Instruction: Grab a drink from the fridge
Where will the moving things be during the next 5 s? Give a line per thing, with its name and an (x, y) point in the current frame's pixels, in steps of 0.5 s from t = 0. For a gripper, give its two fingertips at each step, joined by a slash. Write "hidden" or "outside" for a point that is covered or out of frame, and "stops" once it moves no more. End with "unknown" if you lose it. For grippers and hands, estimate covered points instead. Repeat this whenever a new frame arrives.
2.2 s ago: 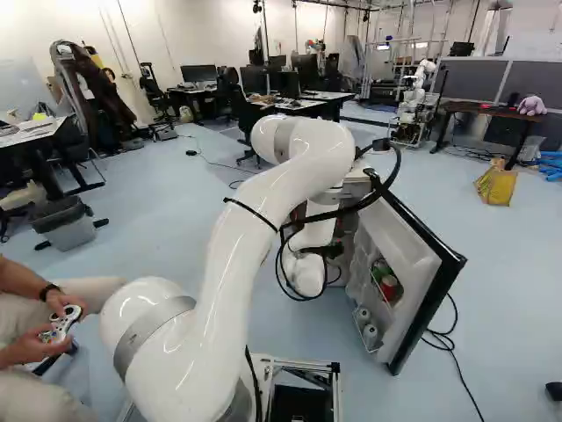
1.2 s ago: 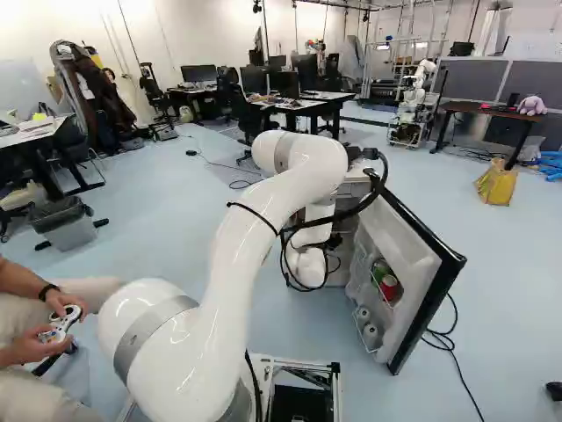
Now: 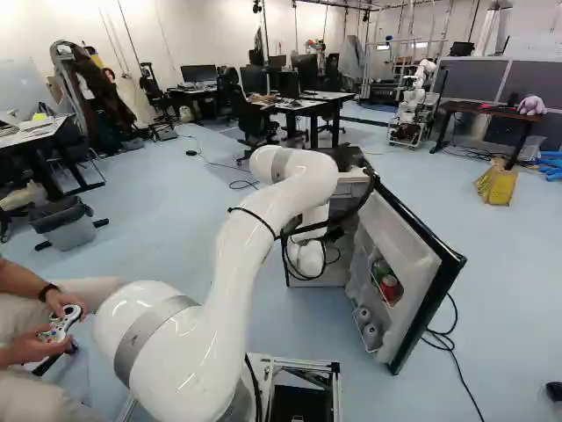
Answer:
robot gripper: (300, 225)/(340, 227) (302, 223)/(341, 225) (303, 222)/(342, 224) (303, 222)/(342, 224) (304, 221)/(342, 223) (307, 219)/(343, 221) (309, 216)/(345, 218) (310, 214)/(345, 215) (311, 212)/(344, 214) (315, 212)/(340, 214) (319, 212)/(336, 213)

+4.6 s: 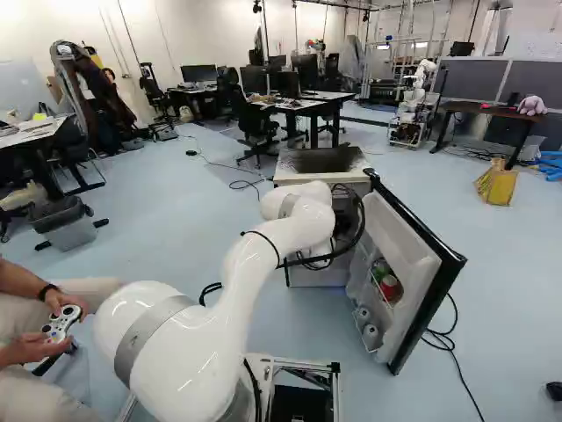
red soda can: hidden hidden hidden hidden hidden hidden (332, 215) (329, 216) (324, 218) (319, 217) (316, 212)
robot gripper: (318, 212)/(337, 214) (320, 211)/(336, 213) (321, 211)/(335, 212) (322, 209)/(335, 210) (322, 209)/(336, 210) (323, 210)/(338, 211) (324, 214)/(339, 215) (321, 216)/(337, 217) (317, 218)/(333, 219) (311, 217)/(328, 218) (308, 212)/(325, 213)

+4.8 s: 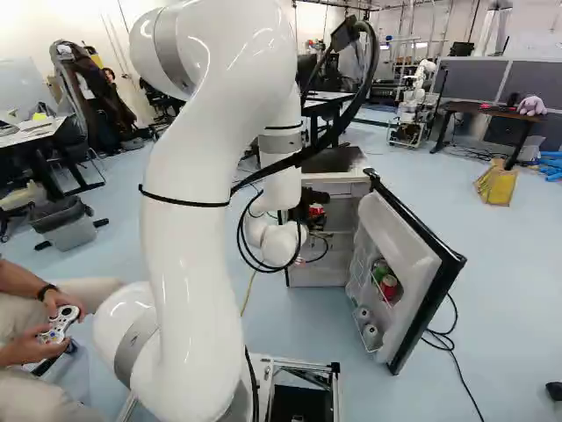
red soda can: (316, 215) (315, 207) (315, 200) (314, 191) (315, 181) (315, 174) (316, 167) stops
robot gripper: (308, 215)/(325, 215) (307, 208)/(325, 209) (307, 201)/(325, 202) (306, 191)/(325, 192) (307, 181)/(325, 182) (308, 174)/(326, 175) (308, 167)/(325, 168) (308, 163)/(325, 164) (304, 163)/(328, 164) (300, 163)/(333, 164) (296, 164)/(336, 166)

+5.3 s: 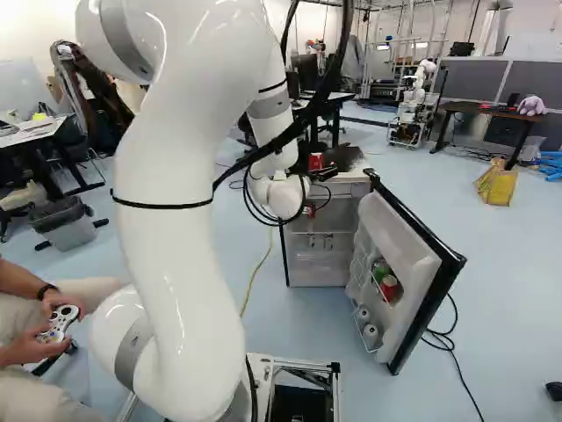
robot gripper: (296, 167)/(337, 169) (300, 169)/(344, 171) (321, 172)/(360, 178) (339, 174)/(376, 183) (357, 177)/(391, 187) (375, 180)/(406, 193) (389, 186)/(419, 200) (402, 193)/(431, 208) (416, 197)/(447, 213) (430, 200)/(464, 216) (429, 207)/(466, 223)

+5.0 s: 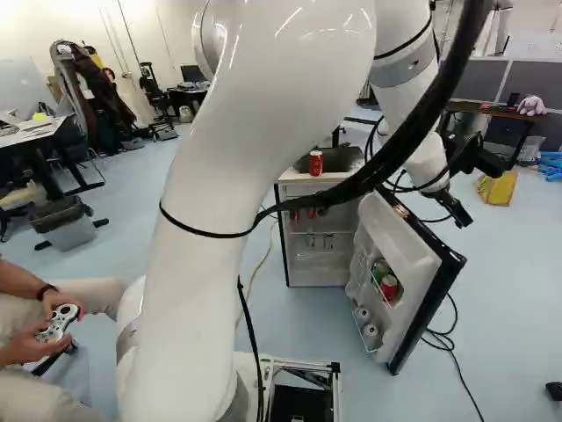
black mini fridge door: (400, 273) (400, 273) (397, 273) (395, 274) (393, 274) (384, 275) (374, 275) (364, 274) (354, 272) (347, 269) (341, 264)
robot gripper: (429, 207)/(466, 223) (416, 215)/(458, 233) (410, 218)/(454, 237) (404, 221)/(450, 240) (398, 223)/(446, 244) (388, 225)/(439, 246) (377, 227)/(431, 249) (365, 228)/(422, 250) (352, 229)/(412, 251) (336, 231)/(400, 251) (319, 231)/(385, 251)

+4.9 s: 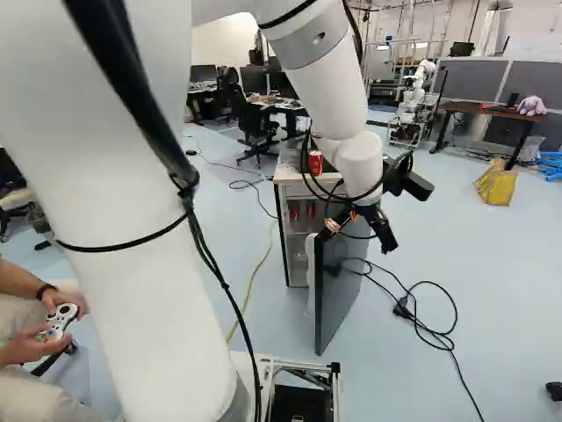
black mini fridge door: (342, 266) (336, 260) (333, 256) (331, 252) (330, 249) (328, 247) (327, 244) (326, 241) (326, 239) stops
robot gripper: (322, 232)/(388, 251) (305, 229)/(371, 251) (294, 224)/(358, 248) (287, 220)/(348, 243) (285, 215)/(340, 236) (283, 210)/(335, 230) (281, 206)/(331, 224) (280, 201)/(328, 219) stops

